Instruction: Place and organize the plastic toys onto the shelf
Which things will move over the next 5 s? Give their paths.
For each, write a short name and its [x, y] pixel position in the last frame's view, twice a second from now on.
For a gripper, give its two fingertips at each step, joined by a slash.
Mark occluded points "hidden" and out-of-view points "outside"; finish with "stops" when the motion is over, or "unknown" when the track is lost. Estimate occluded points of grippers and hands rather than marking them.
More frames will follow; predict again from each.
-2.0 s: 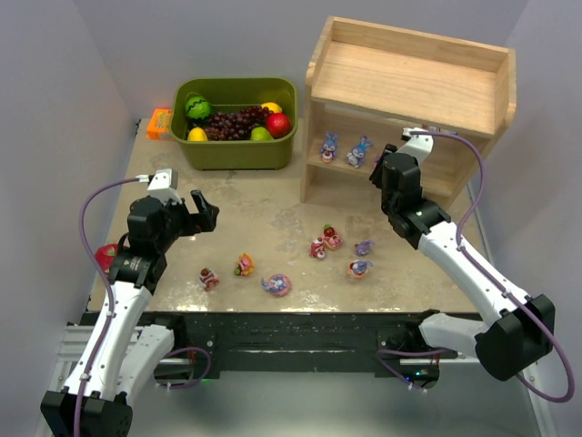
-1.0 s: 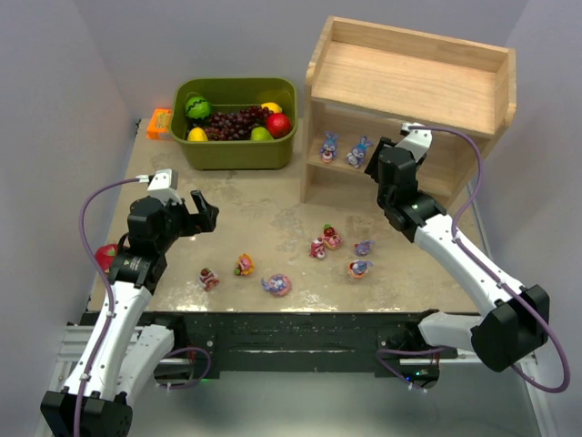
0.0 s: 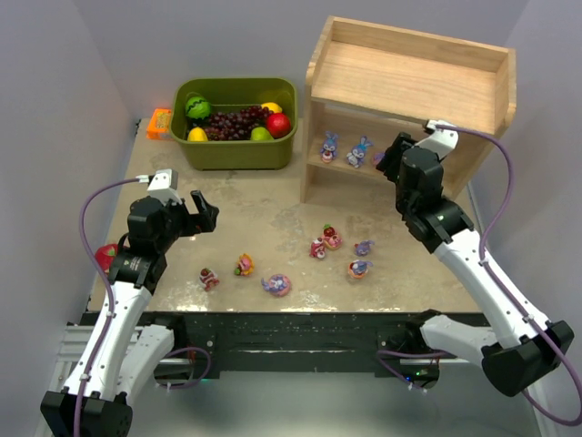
purple bunny sitting upright on pink donut: [276, 285] [276, 285] [276, 285] [276, 285] hidden [277, 281] [283, 262] [283, 253] hidden hidden hidden
robot's right gripper: [389, 149]/[409, 157] [341, 186]/[363, 184] [285, 281]/[295, 262] [277, 296]/[279, 275] [274, 294]/[273, 275] [272, 289]/[272, 275] [274, 262]/[284, 252] [272, 246]/[293, 238] [271, 253]/[293, 241] [273, 253]/[293, 242] [276, 254]/[291, 245]

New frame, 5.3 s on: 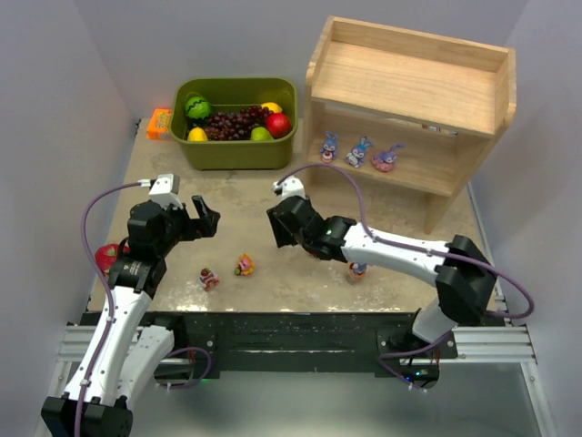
robot's right gripper: [279, 231]/[298, 223] [360, 191]/[383, 194] [407, 189]/[429, 196] [409, 181]/[431, 188] [408, 176]/[430, 184] [406, 170]/[427, 178] [406, 167]/[427, 175] [406, 167]/[427, 175] [402, 168]/[430, 178] [402, 171]/[433, 182] [405, 179]/[435, 188]

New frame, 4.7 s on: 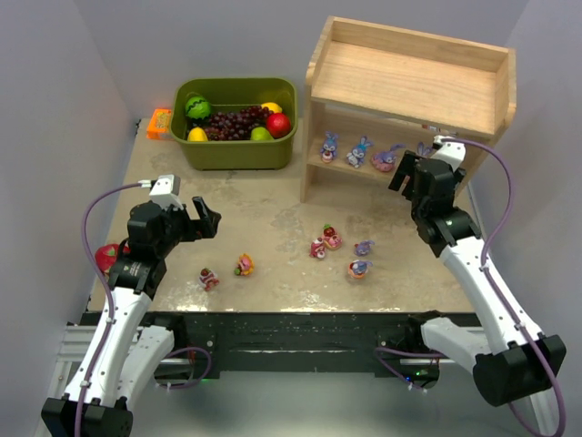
purple bunny on cream cake: [359, 269] [359, 269] [359, 269] [359, 269] [359, 269] [360, 268] [360, 266] [363, 266] [364, 270] [358, 264] [349, 263]
robot's right gripper: [402, 173]/[434, 184] [396, 184]/[425, 190] [372, 225]/[396, 226] [349, 246]/[372, 250] [344, 257]/[369, 263] [348, 254]/[373, 260] [355, 256]/[366, 258] [364, 255]/[367, 255] [365, 249]/[367, 250] [358, 247]/[359, 247] [343, 248]/[344, 248]

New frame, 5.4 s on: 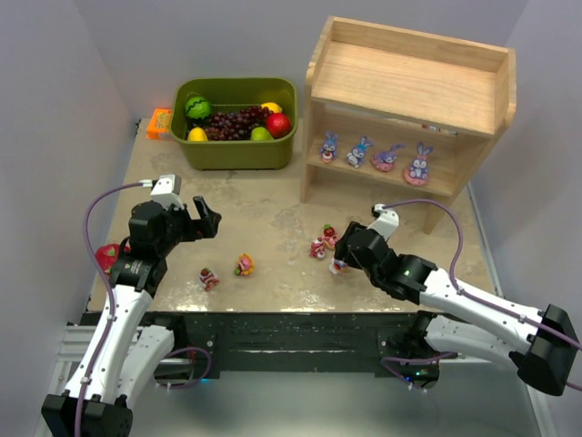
robot's right gripper: [336, 244]/[354, 249] [360, 236]/[381, 245] [358, 242]/[380, 251] [357, 244]/[374, 250] [361, 248]/[367, 250] [370, 222]/[381, 226] [425, 189]/[436, 196] [438, 184]/[449, 190] [439, 179]/[450, 186] stops

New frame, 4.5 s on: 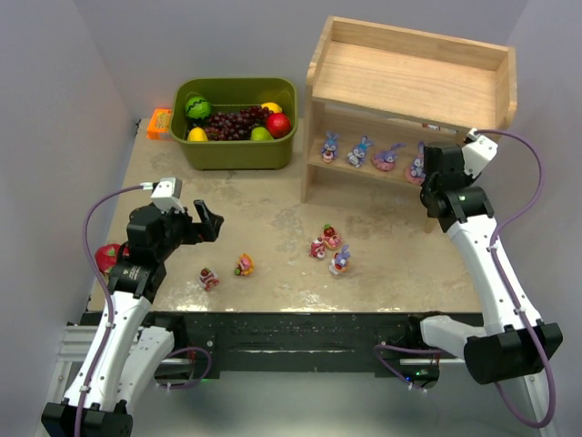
robot's right gripper: [440, 181]/[451, 188] [439, 178]/[448, 186] [438, 177]/[448, 186] [436, 175]/[451, 188] [435, 174]/[454, 188] [439, 172]/[459, 188] [446, 191]/[446, 191] [441, 191]/[441, 191] [440, 188]/[440, 188] stops

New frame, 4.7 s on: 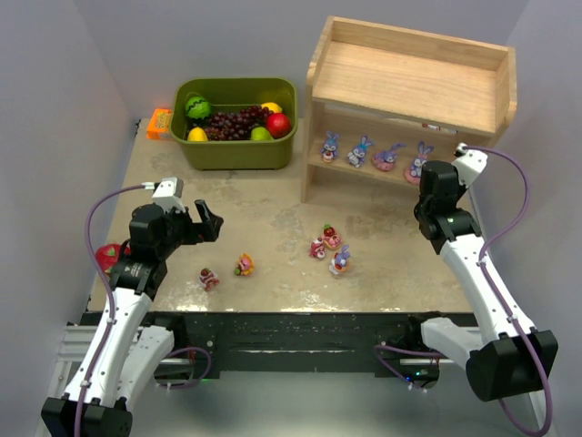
purple bunny sitting upright on pink donut: [418, 166] [418, 166] [418, 166] [418, 165] [418, 164] [414, 160] [404, 155] [400, 149] stops
robot's right gripper: [445, 188]/[445, 188] [438, 187]/[444, 190] [419, 178]/[440, 186] [411, 171]/[434, 179] [409, 171]/[429, 177] [408, 165]/[425, 171] [397, 162]/[410, 166] [386, 168]/[397, 171] [384, 169]/[394, 172] [379, 169]/[389, 171] [392, 172]/[403, 176]

